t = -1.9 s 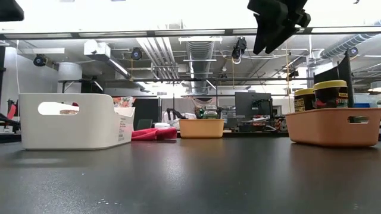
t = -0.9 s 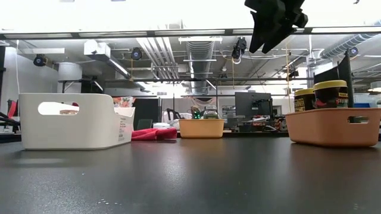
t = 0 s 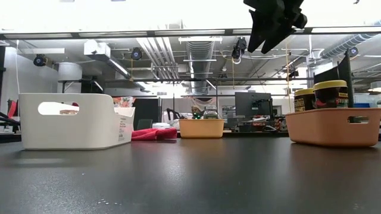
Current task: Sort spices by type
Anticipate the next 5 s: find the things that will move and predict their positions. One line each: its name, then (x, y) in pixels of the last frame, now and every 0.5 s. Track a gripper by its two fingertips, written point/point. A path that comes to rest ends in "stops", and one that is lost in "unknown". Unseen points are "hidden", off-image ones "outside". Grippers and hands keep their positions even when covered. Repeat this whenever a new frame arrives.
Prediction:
glass jar of green herbs: hidden hidden hidden hidden hidden hidden (188, 77) (187, 93) (186, 104) (187, 107) (188, 112)
left gripper: outside outside outside outside outside outside (183, 71)/(188, 69) (183, 88)/(188, 86) (183, 101)/(187, 98) (183, 103)/(187, 100) (184, 106)/(186, 104)
right gripper: (250, 52)/(264, 53) (250, 52)/(263, 53) (250, 52)/(263, 53) (251, 53)/(263, 53) (254, 51)/(263, 51) (258, 49)/(264, 49) (263, 46)/(265, 46) (265, 49)/(268, 48) (267, 51)/(269, 50) (268, 53)/(270, 52) (269, 55)/(271, 55)

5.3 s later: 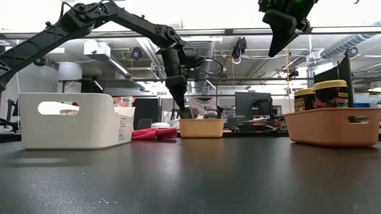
left gripper: (183, 111)/(185, 109) (185, 111)/(185, 109) (186, 111)/(184, 109) (189, 98)/(188, 97) (192, 109)/(190, 108) (185, 111)/(185, 109) (183, 111)/(184, 109) (191, 107)/(189, 106) (192, 105)/(191, 104) (185, 108)/(187, 107) (183, 109)/(185, 108)

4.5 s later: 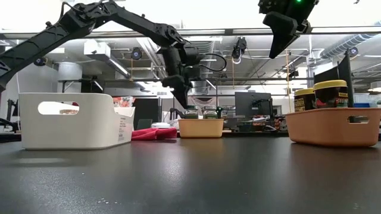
left gripper: (185, 109)/(188, 108) (183, 109)/(184, 108) (185, 108)/(187, 107) (188, 107)/(190, 106) (190, 106)/(193, 105) (187, 105)/(189, 104) (185, 108)/(187, 106) (191, 100)/(192, 98) (193, 95)/(193, 94) (182, 73)/(183, 72) (155, 54)/(157, 52)
right gripper: (270, 58)/(273, 58) (270, 59)/(273, 59) (270, 59)/(273, 59) (270, 59)/(273, 59) (270, 59)/(273, 59) (270, 59)/(273, 59) (270, 59)/(273, 59) (270, 59)/(273, 59) (268, 61)/(271, 61) (257, 58)/(260, 58) (223, 51)/(226, 51)

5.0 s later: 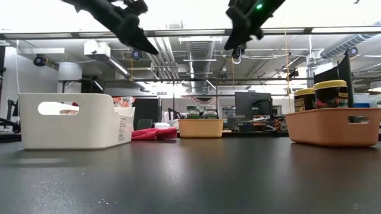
left gripper: (157, 55)/(158, 53) (139, 46)/(141, 44) (133, 46)/(135, 44) (133, 48)/(135, 45) stops
right gripper: (225, 49)/(227, 50) (197, 70)/(200, 71) (190, 94)/(192, 93) (189, 104)/(192, 104) (189, 107)/(193, 107) (189, 109)/(193, 108) (188, 109)/(194, 107) (190, 107)/(196, 106) (192, 105)/(198, 104) (194, 105)/(198, 103) (196, 107)/(198, 106)

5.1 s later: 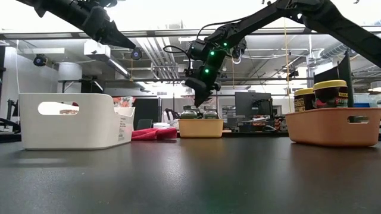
right gripper: (196, 108)/(198, 106) (199, 108)/(202, 107) (180, 105)/(183, 105) (181, 103)/(183, 103) (183, 105)/(185, 105) (186, 107)/(188, 106) (187, 108)/(189, 107) (186, 106)/(189, 105) (196, 104)/(198, 103) (197, 110)/(199, 109) (198, 108)/(201, 108)

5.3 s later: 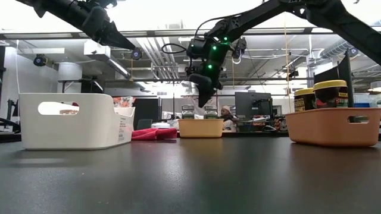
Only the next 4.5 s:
left gripper: (134, 50)/(136, 48) (134, 50)/(136, 48) (134, 51)/(136, 48) (134, 52)/(136, 49) (136, 53)/(138, 50) (138, 53)/(140, 50) (139, 51)/(141, 48) (141, 45)/(143, 42) (144, 38)/(146, 35) (144, 38)/(146, 34)
right gripper: (199, 108)/(202, 107) (193, 110)/(196, 109) (187, 112)/(190, 110) (186, 110)/(188, 109) (198, 96)/(201, 95) (238, 51)/(242, 50) (274, 10)/(277, 10) outside outside outside

